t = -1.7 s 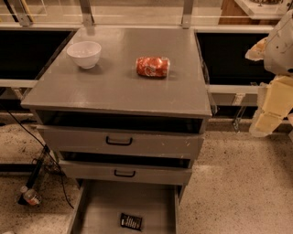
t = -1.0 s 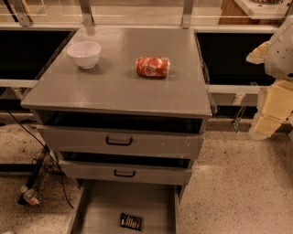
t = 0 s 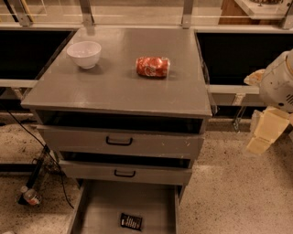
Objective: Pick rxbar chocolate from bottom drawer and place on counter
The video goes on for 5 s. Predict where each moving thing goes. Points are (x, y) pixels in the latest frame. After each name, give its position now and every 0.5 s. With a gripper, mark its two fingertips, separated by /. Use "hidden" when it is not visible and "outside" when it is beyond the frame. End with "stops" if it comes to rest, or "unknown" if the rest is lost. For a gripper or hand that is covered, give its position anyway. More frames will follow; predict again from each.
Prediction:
robot gripper: (251, 154)/(246, 81) (250, 167)/(244, 91) (249, 175)/(241, 98) (246, 181)/(237, 105) (239, 189)/(230, 114) (236, 192)/(226, 117) (232, 195)/(223, 122) (223, 201)/(216, 130) (219, 202)/(212, 136) (218, 201)/(212, 138) (215, 202)/(212, 139)

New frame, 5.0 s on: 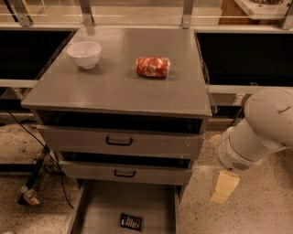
robot gripper: (215, 202)/(212, 139) (214, 202)/(210, 141) (213, 202)/(208, 143) (209, 210)/(206, 158) (208, 216)/(204, 163) (207, 221)/(204, 166) (204, 222)/(201, 170) (202, 223)/(200, 173) (200, 229)/(192, 179) (197, 232)/(184, 185) (194, 232)/(184, 185)

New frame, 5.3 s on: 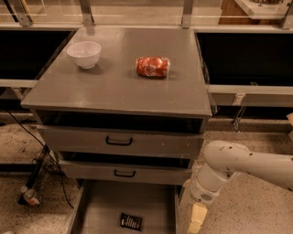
robot gripper: (192, 232)/(185, 185) (188, 232)/(182, 187) (184, 232)/(180, 189) (179, 232)/(176, 192) (174, 232)/(170, 194) (171, 232)/(170, 194) (168, 232)/(169, 195) (160, 232)/(164, 195) (157, 232)/(161, 196) (154, 232)/(159, 197) (152, 232)/(157, 198)

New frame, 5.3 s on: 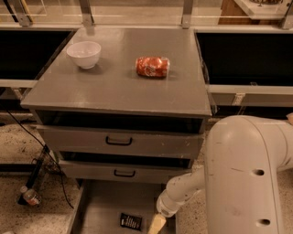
robot gripper: (150, 232)/(156, 199) (146, 232)/(151, 201) (143, 232)/(148, 200) (141, 230)/(146, 199) (140, 231)/(145, 200) (137, 231)/(142, 202) (136, 232)/(141, 203) (135, 232)/(141, 204) (134, 232)/(140, 204) (132, 232)/(138, 205) (130, 232)/(137, 206)

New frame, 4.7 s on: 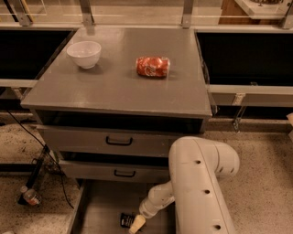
robot gripper: (131, 232)/(138, 205) (130, 232)/(137, 206) (130, 232)/(136, 206) (131, 232)/(135, 210) (132, 228)/(134, 217) (132, 229)/(134, 215) (130, 232)/(136, 208) (130, 232)/(136, 207) (130, 232)/(136, 208) stops

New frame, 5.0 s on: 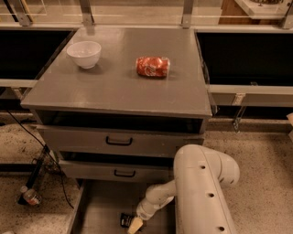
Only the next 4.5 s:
robot gripper: (130, 232)/(135, 209) (130, 232)/(135, 211) (130, 232)/(135, 213) (131, 231)/(134, 215) (133, 228)/(134, 219) (134, 227)/(134, 222) stops

